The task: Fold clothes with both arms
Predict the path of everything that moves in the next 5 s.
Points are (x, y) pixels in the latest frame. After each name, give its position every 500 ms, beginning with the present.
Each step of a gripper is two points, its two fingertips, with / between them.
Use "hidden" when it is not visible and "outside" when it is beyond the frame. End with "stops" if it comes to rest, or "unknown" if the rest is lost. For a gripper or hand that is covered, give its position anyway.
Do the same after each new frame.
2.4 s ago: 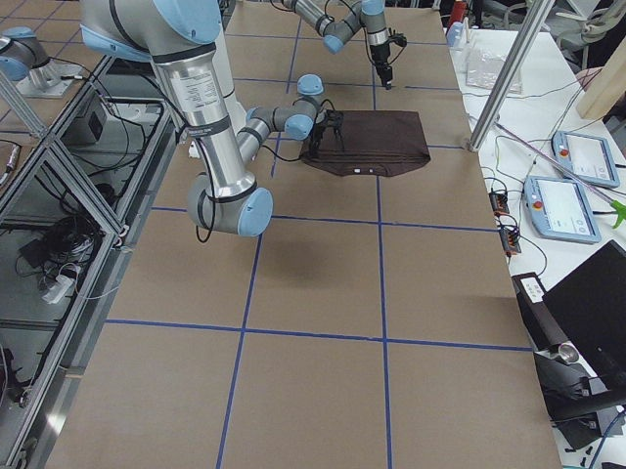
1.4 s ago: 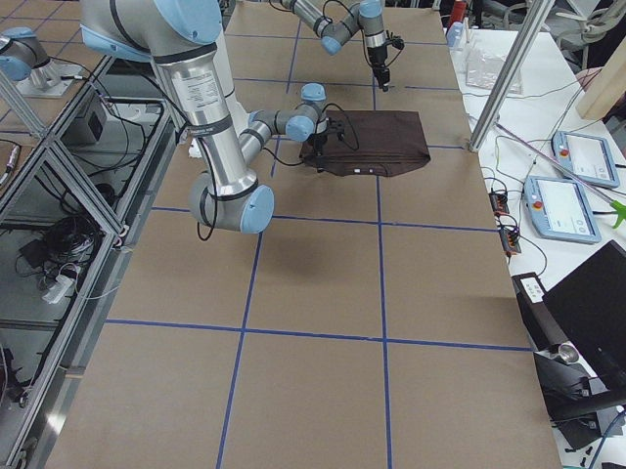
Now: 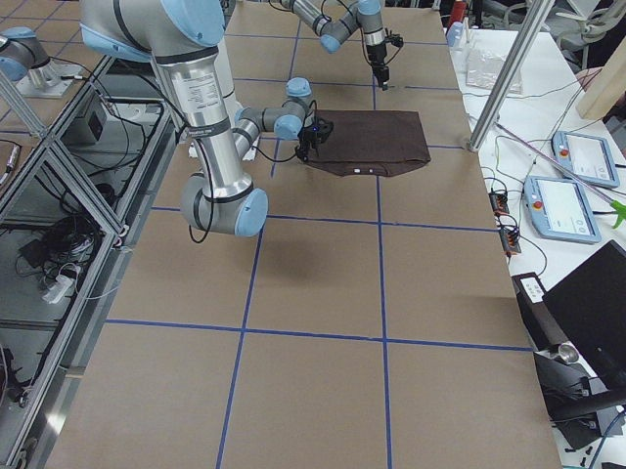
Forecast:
dark brown shirt: (368, 143) (368, 143) (368, 143) (366, 144) (364, 145) (362, 146) (362, 146) (358, 145) (352, 145) (347, 145) (355, 145)
robot's left gripper: (380, 87)/(384, 90) (380, 87)/(384, 90) (380, 87)/(384, 90) (378, 84)/(382, 87) (344, 95)/(349, 97) (309, 109)/(314, 112) (299, 111)/(304, 115) (297, 114)/(300, 116) (298, 114)/(298, 114) (293, 95)/(293, 95) (318, 84)/(318, 84)
robot's right gripper: (314, 149)/(306, 161) (312, 153)/(305, 162) (309, 158)/(309, 159) (311, 154)/(310, 155) (306, 153)/(305, 153) (303, 151)/(303, 152) (303, 151)/(303, 152) (303, 151)/(302, 152) (302, 150)/(302, 151) (291, 138)/(291, 138) (323, 129)/(323, 130)

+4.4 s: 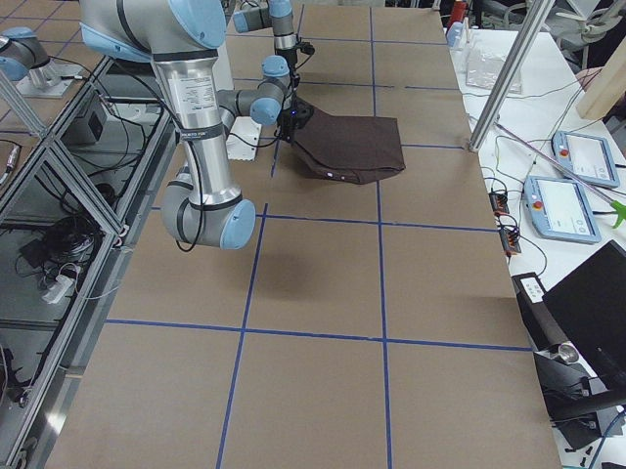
dark brown shirt: (346, 145) (354, 145) (362, 146) (367, 148) stops
robot's left gripper: (293, 98)/(293, 98) (313, 85)/(313, 85) (347, 86)/(347, 86) (383, 100)/(384, 100) (399, 87)/(405, 89) (378, 93)/(379, 93) (348, 111)/(348, 111) (351, 117)/(351, 117) (380, 118)/(380, 119) (414, 99)/(414, 99) (396, 101)/(396, 102)
robot's right gripper: (291, 140)/(290, 141) (318, 129)/(317, 130) (352, 134)/(351, 135) (387, 146)/(386, 148) (418, 137)/(411, 152) (399, 141)/(394, 154) (390, 146)/(389, 150) (391, 138)/(386, 154) (390, 135)/(383, 155) stops

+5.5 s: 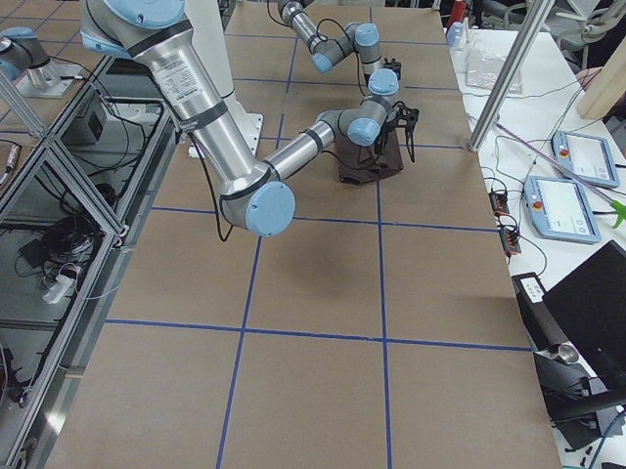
robot's left gripper: (381, 113)/(381, 113) (386, 113)/(386, 117) (382, 116)/(381, 122) (383, 118)/(382, 123) (384, 120)/(384, 120) (400, 107)/(400, 107) (405, 107)/(405, 108) (400, 99)/(400, 104) (382, 82)/(382, 83) (372, 72)/(372, 73) (371, 72)/(371, 73)
robot's right gripper: (388, 132)/(381, 153) (389, 133)/(382, 154) (389, 134)/(382, 155) (389, 136)/(382, 157) (389, 136)/(382, 157) (389, 136)/(382, 157) (389, 136)/(382, 157) (386, 133)/(379, 153) (376, 130)/(373, 136) stops

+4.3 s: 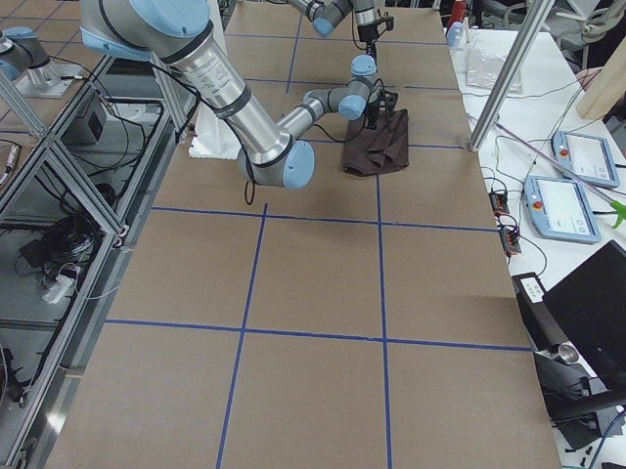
robot's left gripper: (374, 74)/(374, 74) (372, 72)/(371, 73) (371, 73)/(371, 73) (372, 73)/(372, 74) (371, 74)/(371, 74) (375, 65)/(374, 65) (383, 28)/(382, 29) outside outside outside outside
robot's right gripper: (373, 129)/(373, 129) (370, 130)/(370, 130) (379, 139)/(379, 139) (410, 156)/(410, 156) (433, 162)/(433, 162) (439, 192)/(439, 192) (431, 256)/(431, 256) (399, 280)/(400, 288) (366, 281)/(368, 313) (361, 288)/(362, 321) (359, 289)/(359, 322)

